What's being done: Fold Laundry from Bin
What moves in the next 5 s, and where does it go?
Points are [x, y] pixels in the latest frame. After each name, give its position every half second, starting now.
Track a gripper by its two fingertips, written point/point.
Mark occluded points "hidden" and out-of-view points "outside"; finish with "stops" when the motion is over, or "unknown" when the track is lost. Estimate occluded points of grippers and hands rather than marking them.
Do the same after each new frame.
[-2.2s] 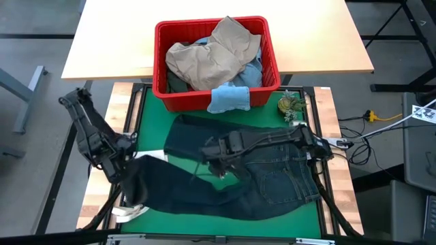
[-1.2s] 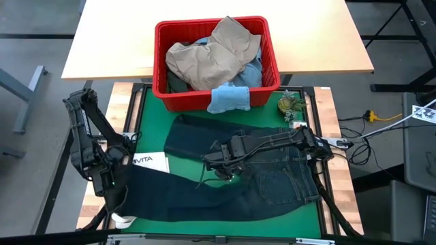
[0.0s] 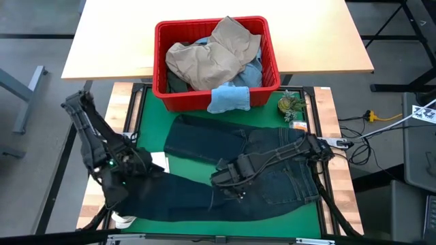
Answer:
left gripper: [118, 198]/[131, 193] [146, 196]/[155, 194] [174, 194]/[180, 194] [190, 195]/[193, 195] [177, 192]/[181, 193] [176, 191]/[180, 191] [176, 190]/[179, 191] [163, 188]/[168, 189] [142, 196]/[149, 194] [125, 202]/[137, 198] [117, 201]/[135, 195]
right gripper: [238, 199]/[241, 198] [244, 191]/[246, 191] [249, 183]/[252, 184] [253, 178]/[255, 180] [261, 176]/[263, 178] stops

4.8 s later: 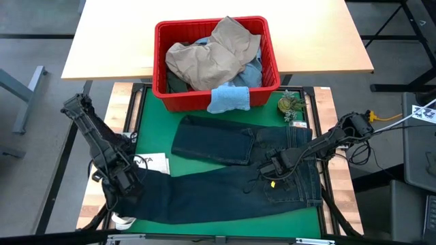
dark blue jeans: [221, 175] [221, 175] [221, 175] [222, 175] [226, 175] [232, 174] [235, 173] [238, 171] stops
left gripper: [119, 201]/[136, 196] [116, 200]/[134, 195] [114, 196]/[127, 192] [119, 197]/[127, 195] [141, 203]/[144, 202] [174, 211]/[178, 209] [196, 211]/[199, 209] [218, 210]/[220, 208] [227, 209]/[230, 207] [223, 209]/[234, 203] [216, 206]/[234, 197]

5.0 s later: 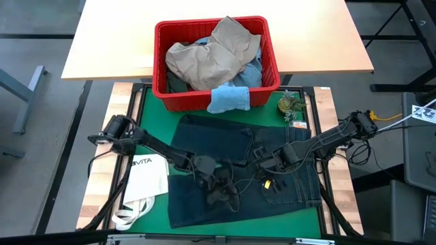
left gripper: [216, 206]/[234, 197] [218, 185]/[233, 178] [218, 173]/[232, 167] [219, 174]/[231, 168] [222, 174]/[229, 170] [224, 174]/[227, 172] [224, 174]/[227, 172] [222, 177]/[226, 175] [209, 185]/[213, 184] [185, 191]/[189, 191] [178, 197]/[182, 197]
right gripper: [257, 174]/[259, 177] [259, 191]/[264, 196] [255, 203]/[262, 211] [247, 205]/[255, 216] [244, 204]/[253, 216] [244, 205]/[250, 215] [243, 208]/[245, 212] stops

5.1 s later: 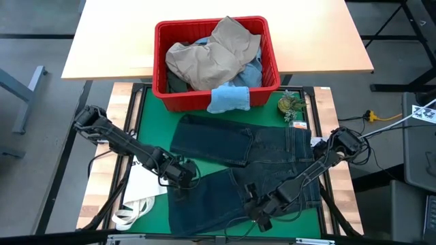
left gripper: [178, 199]/[181, 199] [178, 199]/[181, 199] [177, 200]/[180, 200] [177, 202]/[180, 202] [175, 204]/[178, 204] [173, 206]/[176, 206] [170, 208]/[174, 208] [168, 210]/[172, 211] [168, 212]/[171, 213] [168, 213]/[171, 214] [168, 215]/[179, 209]
right gripper: [245, 208]/[247, 211] [245, 209]/[247, 211] [245, 209]/[247, 212] [245, 209]/[247, 212] [246, 209]/[248, 212] [251, 209]/[253, 212] [253, 209]/[258, 214] [253, 208]/[262, 217] [253, 197]/[265, 210] [249, 191]/[260, 205] [247, 190]/[258, 205]

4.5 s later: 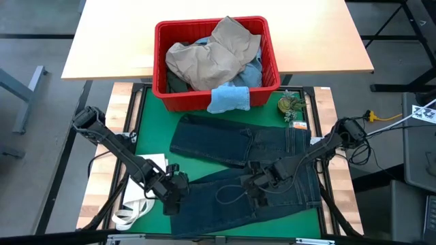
left gripper: [168, 213]/[171, 214] [168, 215]/[179, 209] [170, 215]/[185, 204] [173, 214]/[188, 199] [176, 213]/[191, 194] [175, 211]/[191, 192] [177, 208]/[191, 187] [181, 209]/[193, 191] [178, 211]/[191, 192] [176, 214]/[190, 193] [172, 216]/[184, 198]
right gripper: [249, 191]/[260, 205] [247, 190]/[258, 205] [246, 189]/[256, 204] [245, 188]/[255, 203] [245, 188]/[256, 203] [246, 187]/[257, 201] [244, 183]/[254, 196] [237, 187]/[246, 200] [238, 195]/[247, 207] [240, 203]/[247, 214] [240, 209]/[247, 220]

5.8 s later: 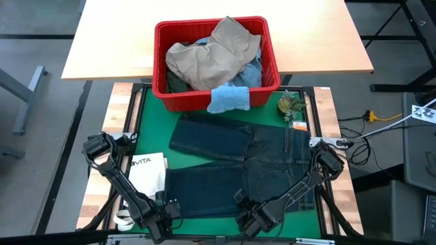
left gripper: [164, 218]/[170, 208] [162, 210]/[170, 197] [160, 202]/[170, 186] [158, 196]/[170, 178] [160, 195]/[169, 183] [162, 194]/[168, 188] [163, 194]/[167, 191] [163, 194]/[167, 191] [163, 193]/[166, 190] [160, 191]/[164, 188] [159, 190]/[162, 187]
right gripper: [237, 218]/[246, 228] [237, 220]/[246, 231] [238, 223]/[246, 233] [238, 225]/[246, 235] [238, 225]/[246, 235] [238, 225]/[246, 235] [238, 225]/[246, 235] [242, 227]/[251, 237] [251, 228]/[260, 238] [256, 226]/[265, 237] [260, 224]/[268, 235]

